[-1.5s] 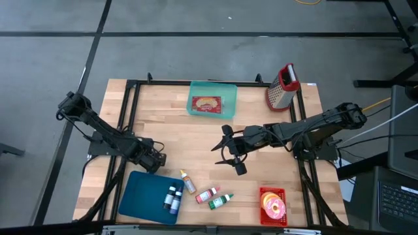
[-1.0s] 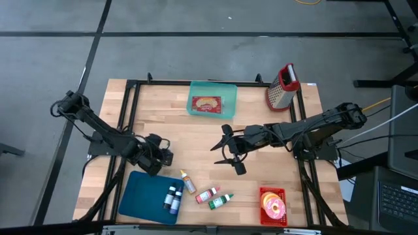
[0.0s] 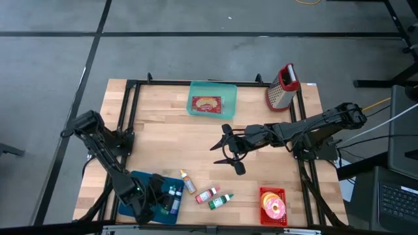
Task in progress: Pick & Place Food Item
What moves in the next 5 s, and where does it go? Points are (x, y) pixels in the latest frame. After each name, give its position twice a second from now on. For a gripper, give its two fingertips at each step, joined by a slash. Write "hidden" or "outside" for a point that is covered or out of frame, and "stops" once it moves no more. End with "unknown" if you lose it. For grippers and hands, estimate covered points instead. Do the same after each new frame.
robot's left gripper: (170, 198)/(173, 199) (161, 193)/(165, 194) (162, 191)/(166, 193) (162, 188)/(170, 191) (171, 175)/(178, 179) (195, 172)/(200, 180) (207, 178)/(209, 187) (207, 180)/(210, 189) (209, 183)/(212, 192) (207, 186)/(210, 194) (206, 186)/(209, 194)
robot's right gripper: (213, 163)/(210, 150) (213, 162)/(210, 149) (213, 162)/(210, 149) (213, 162)/(210, 149) (213, 162)/(210, 149) (213, 162)/(210, 149) (214, 162)/(211, 150) (239, 150)/(237, 136) (258, 148)/(255, 135) stops

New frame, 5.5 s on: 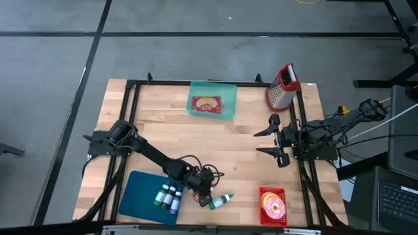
pink dropper bottle: (204, 193) hidden hidden hidden hidden hidden hidden hidden (148, 194) stops
robot's left gripper: (206, 188)/(208, 193) (212, 181)/(214, 187) (195, 169)/(199, 175) (156, 191)/(162, 194) (147, 187)/(153, 190) (148, 187)/(154, 189) (150, 186)/(158, 190) (176, 184)/(184, 192) (220, 175)/(224, 184) (227, 187)/(229, 196) (226, 190)/(229, 199)

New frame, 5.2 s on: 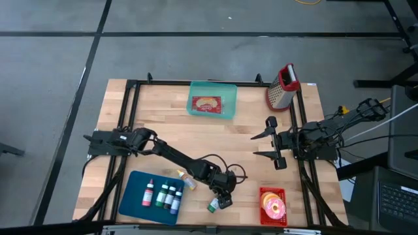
green dropper bottle: (217, 202) (216, 201) (214, 200) (209, 197) hidden hidden hidden hidden hidden (142, 190) (142, 190)
robot's left gripper: (225, 191)/(228, 200) (219, 189)/(223, 198) (214, 191)/(219, 199) (214, 192)/(217, 196) (207, 175)/(210, 180) (165, 175)/(170, 178) (151, 190)/(155, 192) (133, 184)/(137, 186) (143, 183)/(148, 185) (166, 170)/(175, 174) (185, 151)/(193, 156)

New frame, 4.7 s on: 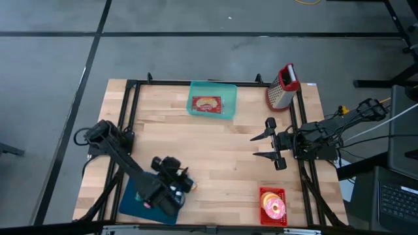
robot's left gripper: (179, 162)/(188, 167) (192, 156)/(200, 161) (188, 169)/(197, 171) (181, 171)/(191, 171) (183, 173)/(192, 171) (181, 178)/(190, 176) (180, 179)/(188, 177) (186, 177)/(192, 176) (195, 160)/(201, 159) (181, 174)/(188, 174) (161, 186)/(167, 187)
robot's right gripper: (253, 154)/(250, 141) (253, 154)/(250, 141) (254, 159)/(250, 146) (261, 172)/(254, 160) (270, 182)/(260, 172) (277, 189)/(266, 180) (277, 190)/(266, 180) (275, 189)/(265, 179) (275, 188)/(265, 179) (275, 188)/(265, 179) (270, 185)/(261, 174)

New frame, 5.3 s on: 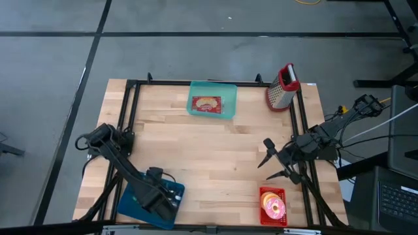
robot's left gripper: (149, 187)/(156, 188) (141, 187)/(147, 189) (141, 183)/(151, 189) (158, 172)/(168, 178) (176, 169)/(181, 182) (181, 188)/(181, 204) (169, 201)/(164, 219) (157, 192)/(148, 206) (149, 177)/(140, 189) (152, 173)/(144, 185) (146, 170)/(136, 181)
robot's right gripper: (266, 180)/(258, 169) (263, 178)/(256, 167) (252, 177)/(247, 165) (251, 177)/(245, 165) (261, 186)/(252, 174) (271, 199)/(260, 188) (301, 189)/(288, 178) (295, 175)/(284, 164) (299, 171)/(289, 159) (292, 171)/(283, 160) (281, 173)/(273, 162)

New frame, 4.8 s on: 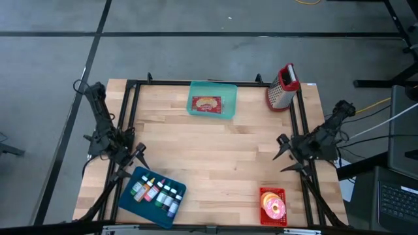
robot's left gripper: (149, 170)/(141, 181) (144, 174)/(134, 184) (132, 186)/(119, 192) (135, 187)/(122, 194) (135, 188)/(122, 194) (135, 188)/(121, 194) (141, 178)/(129, 186) (156, 161)/(147, 171) (165, 139)/(161, 151) (167, 128)/(165, 139) (167, 128)/(165, 139)
robot's right gripper: (282, 170)/(274, 159) (280, 174)/(273, 163) (278, 175)/(271, 164) (274, 176)/(268, 165) (274, 176)/(268, 165) (274, 176)/(268, 165) (271, 171)/(265, 160) (263, 150)/(261, 138) (263, 132)/(264, 121) stops

